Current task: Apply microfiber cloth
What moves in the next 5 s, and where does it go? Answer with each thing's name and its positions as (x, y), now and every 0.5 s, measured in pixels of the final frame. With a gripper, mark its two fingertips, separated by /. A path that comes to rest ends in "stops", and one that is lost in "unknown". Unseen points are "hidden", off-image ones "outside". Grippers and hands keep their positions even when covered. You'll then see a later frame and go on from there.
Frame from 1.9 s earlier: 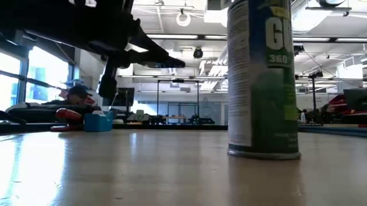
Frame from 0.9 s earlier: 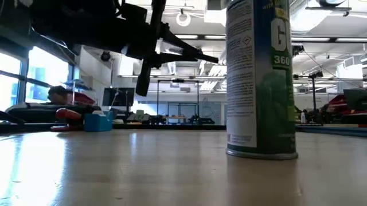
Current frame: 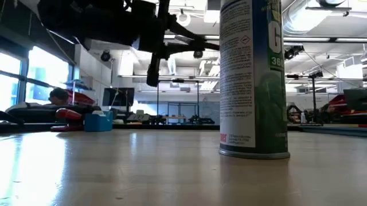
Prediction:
black smartphone: (201, 43) (201, 45) (208, 46) (206, 46) (204, 46) (206, 43) (202, 47) (200, 50) (205, 48) (209, 54) (212, 67)
left gripper: (207, 40)/(205, 49) (208, 42)/(206, 51) (217, 44)/(215, 53) (217, 43)/(215, 52) (217, 42)/(214, 51) (218, 40)/(216, 50) (214, 45)/(212, 54) (211, 46)/(209, 55) (215, 44)/(212, 53) (215, 53)/(213, 62) (213, 73)/(210, 80)

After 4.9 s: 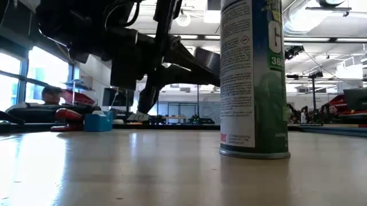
glass cleaner spray can: (253, 76) (253, 76) (254, 76) (254, 76) (254, 76) (253, 76) (259, 75) (261, 62) (273, 53) (310, 64) (350, 85)
black smartphone: (214, 69) (204, 61) (194, 57) (166, 56) (135, 57) (123, 59) (129, 51) (137, 38) (137, 31) (132, 31) (136, 27)
left gripper: (214, 76)/(211, 83) (209, 65)/(205, 70) (198, 53)/(195, 60) (172, 43)/(168, 51) (143, 34)/(137, 42) (133, 32)/(126, 39) (137, 24)/(131, 31) (144, 11)/(138, 18) (144, 4)/(138, 11) (140, 4)/(134, 10) (143, 1)/(137, 7)
right gripper: outside outside outside outside outside outside outside outside outside (304, 21)/(316, 15) (336, 39)/(350, 32)

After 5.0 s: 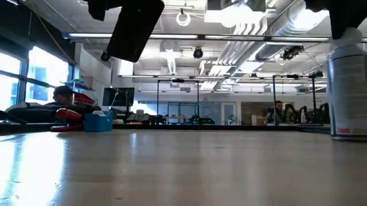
black smartphone: (136, 27) (136, 27) (146, 26) (154, 28) (162, 29) (167, 29) (164, 21) (155, 40) (152, 49) (150, 50) (148, 50)
orange microfiber cloth: hidden hidden hidden hidden hidden hidden hidden (313, 46) (189, 27) (149, 23) (136, 24)
left gripper: (143, 1)/(137, 7) (143, 1)/(137, 7) outside outside outside (167, 1)/(161, 8) (165, 2)/(159, 12) (162, 19)/(157, 29) (158, 32)/(155, 41) (157, 35)/(153, 44) (156, 35)/(153, 45)
right gripper: (336, 39)/(350, 32) (329, 14)/(342, 5) outside outside outside outside outside (314, 17)/(326, 21) (185, 17)/(193, 15) (143, 23)/(151, 19) (132, 29)/(140, 25)

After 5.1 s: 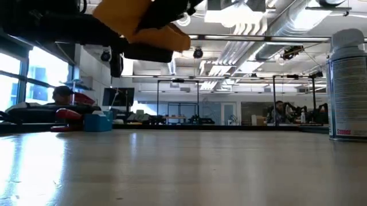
black smartphone: (149, 50) (150, 46) (151, 49) (152, 40) (152, 30) (151, 26) (149, 26) (151, 32) (146, 18) (144, 17) (147, 4)
orange microfiber cloth: (141, 24) (164, 18) (141, 21) (158, 18) (174, 14) (179, 13) (177, 13) (166, 13) (185, 13) (180, 10) (184, 9)
left gripper: (157, 35)/(153, 45) (157, 30)/(153, 39) (157, 34)/(154, 44) (157, 25)/(155, 36) (157, 16)/(157, 29) (156, 12)/(157, 26) (155, 12)/(156, 27) (158, 18)/(156, 30) (154, 3)/(156, 18) (153, 4)/(155, 17) (153, 0)/(155, 4)
right gripper: (136, 31)/(144, 26) (162, 17)/(169, 13) (138, 27)/(146, 24) (151, 16)/(159, 14) (165, 5)/(172, 4) (169, 1)/(176, 0) (165, 2)/(172, 0) (161, 10)/(168, 6) outside outside outside

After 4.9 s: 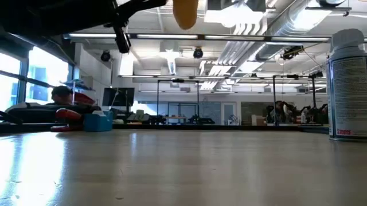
black smartphone: (146, 4) (149, 5) (152, 5) (150, 5) (150, 9) (152, 20) (152, 19) (152, 20) (151, 18) (150, 16) (148, 24)
orange microfiber cloth: (185, 9) (183, 7) (182, 6) (180, 4) (172, 5) (149, 16) (142, 20) (137, 13) (142, 20) (183, 7) (158, 8)
left gripper: (153, 0)/(155, 4) (153, 0)/(155, 5) (153, 0)/(155, 6) (152, 0)/(154, 7) (152, 3)/(154, 11) (155, 10)/(155, 22) (154, 10)/(154, 23) (154, 11)/(154, 23) (154, 9)/(154, 21) (154, 6)/(154, 17) (153, 13)/(152, 25)
right gripper: outside outside outside outside outside (147, 2)/(155, 3) (143, 2)/(151, 3) (141, 2)/(149, 3) (142, 2)/(150, 2) outside (150, 11)/(157, 7)

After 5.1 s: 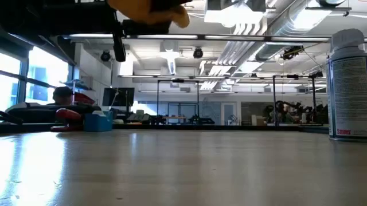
black smartphone: (147, 26) (150, 23) (151, 26) (149, 27) (149, 27) (151, 29) (156, 23) (159, 19) stops
orange microfiber cloth: (149, 10) (155, 10) (149, 10) (134, 12) (136, 10) (140, 11) (149, 10) (150, 9) (143, 8) (150, 8) (152, 8)
right gripper: (150, 11)/(157, 7) (148, 4)/(156, 2) (147, 5)/(155, 3) (128, 9)/(136, 6) (129, 7)/(137, 4) (132, 6)/(140, 3) (146, 4)/(153, 2) (151, 3)/(159, 2) (147, 3)/(155, 2) outside outside

